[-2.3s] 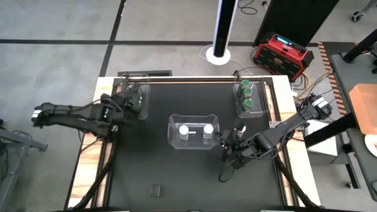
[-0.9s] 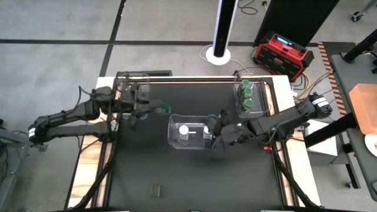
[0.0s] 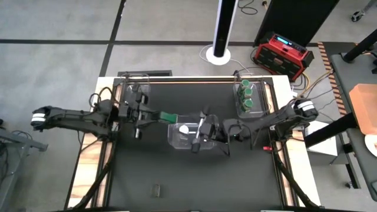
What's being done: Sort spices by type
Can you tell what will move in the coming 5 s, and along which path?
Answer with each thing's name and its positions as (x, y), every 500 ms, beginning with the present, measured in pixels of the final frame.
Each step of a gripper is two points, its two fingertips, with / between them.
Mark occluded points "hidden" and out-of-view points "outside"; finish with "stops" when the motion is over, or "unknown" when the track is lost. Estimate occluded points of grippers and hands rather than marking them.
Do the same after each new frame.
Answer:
green spice jar: (168, 118) (171, 119) (174, 119) (174, 119) (174, 121) (173, 117) (161, 103) (145, 91) hidden hidden hidden
left gripper: (166, 122)/(168, 113) (169, 123)/(170, 115) (168, 123)/(170, 113) (168, 125)/(170, 111) (171, 127)/(174, 112) (172, 122)/(174, 113) (160, 108)/(161, 100) (142, 96)/(145, 88) (138, 95)/(143, 89) (134, 95)/(142, 90) (133, 95)/(142, 92)
right gripper: (178, 132)/(185, 115) (176, 128)/(181, 114) (175, 124)/(178, 114) (175, 124)/(177, 115) (175, 125)/(177, 117) (178, 125)/(182, 113) (185, 123)/(190, 107) (191, 122)/(195, 105) (191, 123)/(196, 107) (192, 123)/(198, 108) (192, 124)/(199, 109)

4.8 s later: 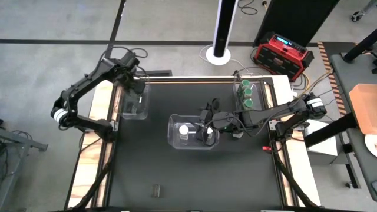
left gripper: (132, 94)/(141, 91) (135, 97)/(144, 94) (134, 100)/(143, 98) (134, 102)/(144, 100) (134, 104)/(144, 102) (135, 106)/(145, 104) stops

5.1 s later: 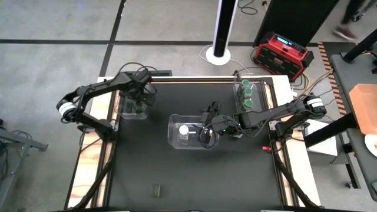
left gripper: (133, 106)/(147, 104) (132, 101)/(147, 99) (139, 113)/(147, 103) (145, 148)/(155, 131) (150, 153)/(158, 140) stops
right gripper: (192, 124)/(199, 111) (192, 124)/(199, 111) (196, 127)/(202, 112) (208, 135)/(210, 121) (227, 142)/(228, 124) (231, 138)/(240, 124) (233, 137)/(244, 125) (233, 135)/(246, 127) (234, 134)/(247, 128) (235, 136)/(247, 129) (237, 138)/(247, 130)

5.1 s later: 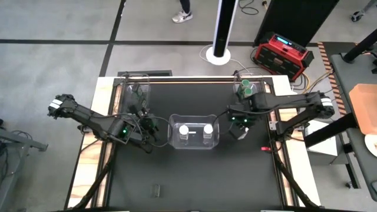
white-capped spice jar: (243, 132) hidden hidden hidden (199, 129) (197, 131) stops
left gripper: (150, 153)/(158, 140) (150, 153)/(158, 140) (149, 153)/(157, 140) (145, 151)/(154, 138) (142, 149)/(151, 137) stops
right gripper: (237, 138)/(247, 131) (230, 131)/(239, 126) (214, 128)/(224, 124) (206, 129)/(215, 126) (197, 130)/(207, 127) (192, 133)/(201, 130) (191, 134)/(200, 131) (191, 134)/(200, 131) (190, 134)/(201, 131) stops

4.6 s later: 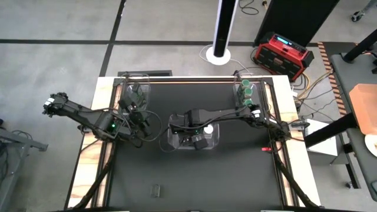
left gripper: (140, 148)/(150, 136) (140, 148)/(150, 136) (140, 148)/(150, 136) (136, 158)/(148, 148) (139, 179)/(153, 170) (145, 194)/(159, 184) (147, 198)/(161, 187) (147, 197)/(161, 187) (148, 196)/(162, 188) stops
right gripper: (189, 134)/(203, 131) (190, 132)/(204, 129) (193, 130)/(207, 127) (203, 136)/(208, 124) (214, 147)/(213, 128) (219, 153)/(216, 132) stops

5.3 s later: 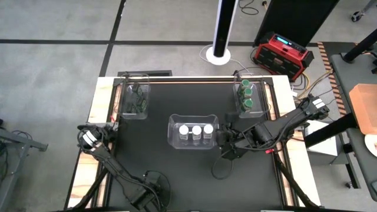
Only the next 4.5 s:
black-capped spice jar: hidden hidden hidden hidden hidden (133, 89) (132, 90) (133, 94) stops
left gripper: (151, 194)/(160, 189) (156, 189)/(164, 185) (157, 177)/(165, 173) (144, 134)/(153, 130) (134, 98)/(142, 94) (130, 92)/(139, 89) (128, 91)/(137, 88) (129, 95)/(137, 92) stops
right gripper: (219, 154)/(216, 134) (219, 154)/(216, 134) (219, 154)/(216, 134) (219, 155)/(216, 134) (219, 154)/(217, 134) (223, 151)/(221, 133) (227, 149)/(224, 131) stops

